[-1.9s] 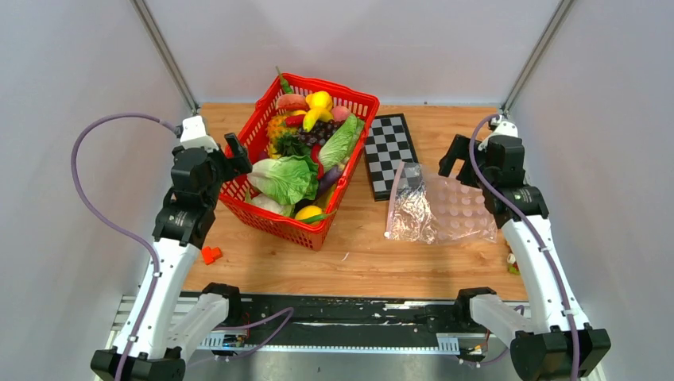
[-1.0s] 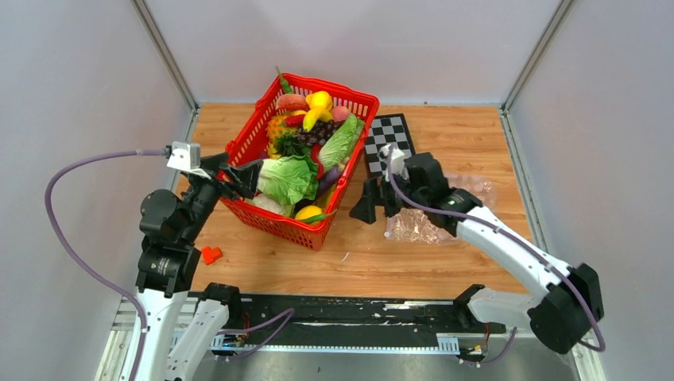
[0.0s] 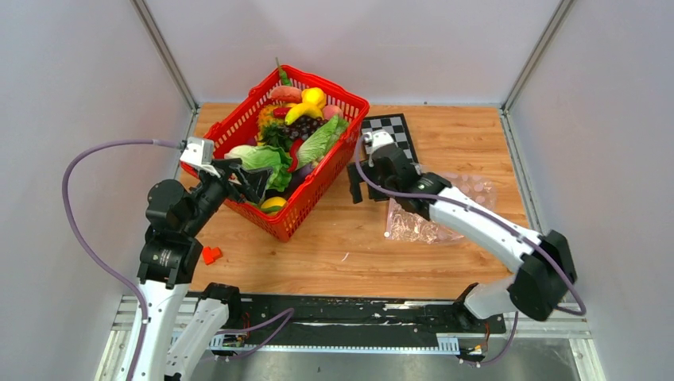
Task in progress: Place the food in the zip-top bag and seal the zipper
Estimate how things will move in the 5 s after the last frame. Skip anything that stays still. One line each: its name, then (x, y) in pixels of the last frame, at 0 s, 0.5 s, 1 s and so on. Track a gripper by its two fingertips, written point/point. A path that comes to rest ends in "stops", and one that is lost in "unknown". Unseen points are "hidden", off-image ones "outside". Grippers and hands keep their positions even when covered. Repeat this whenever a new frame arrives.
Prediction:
clear dotted zip-top bag: (439, 206) (439, 206) (439, 206) (442, 207) (441, 207) (432, 206) (424, 209) stops
robot's left gripper: (243, 159)/(271, 166) (247, 149)/(273, 160) (294, 154)/(320, 171) (327, 178)/(351, 196) (345, 188)/(368, 206) (366, 210)/(385, 228) (376, 225)/(391, 237) (381, 222)/(393, 230) (384, 227)/(392, 233) (394, 229)/(394, 229) (392, 232)/(392, 232)
robot's right gripper: (353, 188)/(383, 179) (385, 199)/(414, 196) (386, 201)/(411, 199) (397, 206)/(400, 205) (399, 203)/(400, 203) (397, 205)/(398, 206) (392, 208)/(393, 208) (390, 210)/(392, 210) (390, 211)/(391, 211) (392, 212)/(394, 212) (394, 212)/(401, 213)

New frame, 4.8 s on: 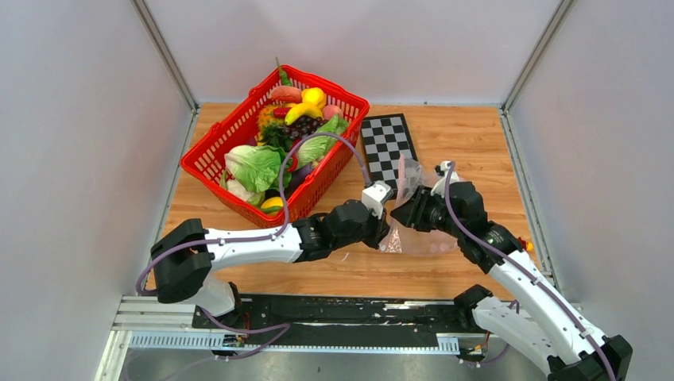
clear dotted zip-top bag: (423, 212) (423, 213) (423, 211) (423, 211) (422, 212) (421, 211) (423, 211) (428, 217) (429, 225) stops
robot's left gripper: (391, 229)/(391, 229) (391, 232)/(391, 232) (393, 228)/(393, 228) (391, 229)/(391, 229) (390, 227)/(390, 227) (391, 228)/(391, 228) (393, 227)/(393, 227) (383, 219)/(393, 225) (395, 212)/(396, 212) (380, 210)/(380, 210) (381, 199)/(398, 210)
robot's right gripper: (392, 212)/(399, 214) (395, 207)/(401, 207) (390, 215)/(398, 214) (391, 218)/(395, 218) (392, 220)/(398, 219) (396, 213)/(404, 212) (398, 199)/(408, 197) (408, 202)/(409, 202) (409, 215)/(410, 215) (434, 216)/(435, 216) (426, 213)/(427, 213)

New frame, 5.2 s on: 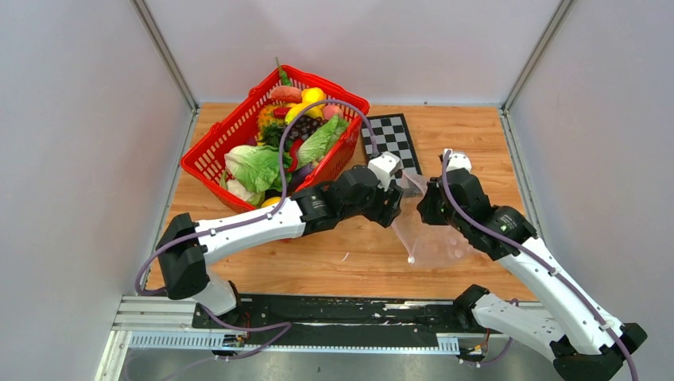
clear dotted zip-top bag: (430, 222) (424, 218) (423, 218) (423, 218) (422, 217) (422, 216) (422, 215) (420, 215) (418, 213) (418, 212) (414, 208)
large green and white lettuce: (259, 168) (259, 168) (259, 168) (259, 168) (259, 166) (258, 163) (254, 151) (267, 135) (330, 165) (362, 221) (366, 229)
robot's left gripper: (380, 197)/(400, 210) (347, 166)/(376, 182) (251, 151)/(284, 146) (236, 175)/(263, 157) (242, 171)/(261, 156) (254, 165)/(256, 163) (242, 155)/(242, 155) (253, 133)/(253, 133) (323, 171)/(323, 171) (358, 221)/(358, 221) (361, 223)/(361, 223)
robot's right gripper: (420, 206)/(421, 206) (414, 201)/(415, 201) (411, 202)/(412, 202) (411, 202)/(412, 202) (410, 202)/(411, 202) (409, 201)/(411, 202) (411, 200)/(412, 200) (408, 200)/(410, 200) (407, 199)/(408, 199) (402, 200)/(403, 200) (396, 207)/(397, 207)

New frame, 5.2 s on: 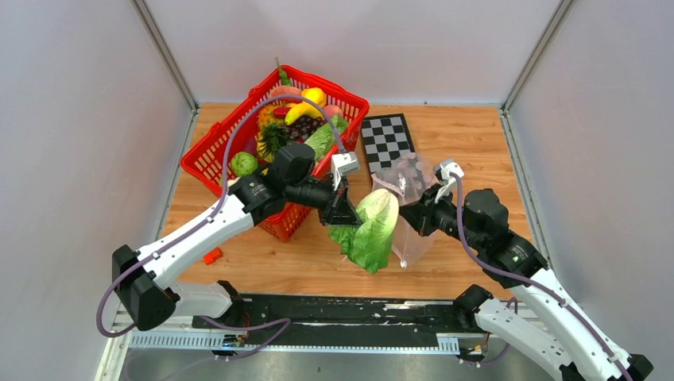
clear dotted zip-top bag: (413, 207) (417, 202) (418, 206) (423, 184) (432, 165) (429, 155) (437, 146) (434, 144) (433, 188) (423, 228) (424, 234)
large green and white lettuce: (368, 232) (362, 227) (371, 222) (377, 209) (381, 196) (378, 187) (389, 182) (392, 177) (397, 199) (394, 220) (394, 222)
robot's left gripper: (361, 222)/(361, 222) (358, 219)/(358, 219) (370, 216)/(370, 216) (371, 203)/(371, 203) (375, 191)/(375, 191) (372, 182)/(372, 182) (384, 185)/(384, 185) (382, 177)/(382, 177) (383, 179)/(400, 189) (356, 174)/(377, 188) (349, 199)/(364, 205)
robot's right gripper: (397, 209)/(398, 208) (393, 213)/(393, 213) (384, 218)/(385, 218) (384, 216)/(385, 215) (382, 207)/(383, 207) (385, 204)/(386, 203) (384, 202)/(384, 202) (376, 200)/(377, 200) (391, 200)/(392, 200) (398, 198)/(399, 198) (398, 201)/(399, 201)

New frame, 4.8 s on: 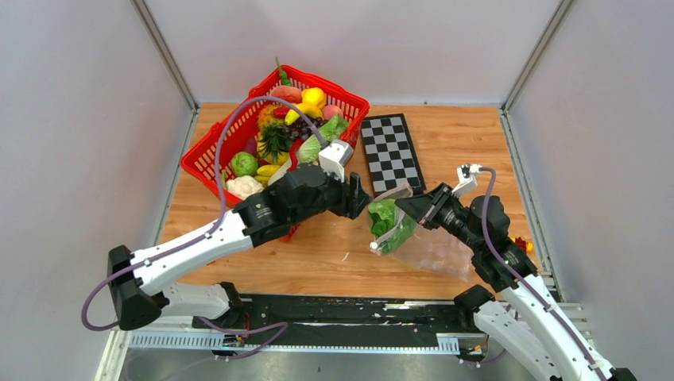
clear dotted zip-top bag: (423, 236) (425, 233) (425, 232) (426, 231) (427, 231) (418, 201) (404, 196) (387, 196) (382, 208) (382, 215) (393, 210)
large green and white lettuce: (394, 222) (395, 222) (396, 221) (397, 220) (398, 220) (403, 196) (397, 195) (371, 207) (367, 226) (370, 234) (381, 230)
robot's left gripper: (353, 188)/(371, 197) (350, 199)/(362, 203) (359, 208)/(370, 211) (370, 211)/(379, 213) (377, 213)/(377, 213) (382, 186)/(382, 186) (387, 182)/(387, 182) (381, 172)/(381, 172) (386, 179)/(386, 179) (384, 181)/(384, 181) (381, 182)/(381, 182)
robot's right gripper: (397, 200)/(398, 200) (399, 200)/(400, 200) (400, 200)/(401, 200) (400, 200)/(400, 200) (400, 199)/(400, 199) (415, 193)/(416, 193) (421, 188)/(422, 188) (428, 179)/(429, 179) (421, 176)/(423, 175) (426, 188)/(447, 188) (418, 193)/(420, 193)

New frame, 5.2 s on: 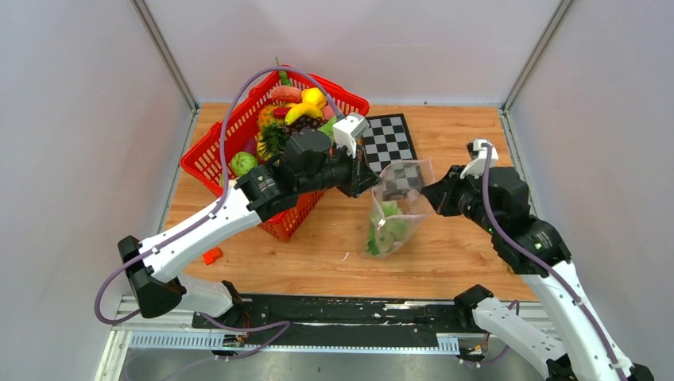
clear dotted zip-top bag: (399, 207) (413, 207) (413, 209) stops
large green and white lettuce: (388, 227) (419, 223) (417, 224) (415, 225) (414, 225) (412, 225) stops
yellow banana: (302, 111) (302, 111) (302, 111) (302, 111) (302, 111) (302, 111) (302, 111) (299, 109) (293, 106) (288, 104) (259, 152)
robot's left gripper: (382, 180)/(382, 180) (368, 175)/(388, 186) (346, 167)/(373, 182) (304, 147)/(335, 157) (271, 129)/(301, 129) (286, 113)/(309, 115) (293, 109)/(312, 112) (295, 114)/(305, 116) (285, 123)/(295, 125) (270, 114)/(281, 115) (232, 158)/(255, 156)

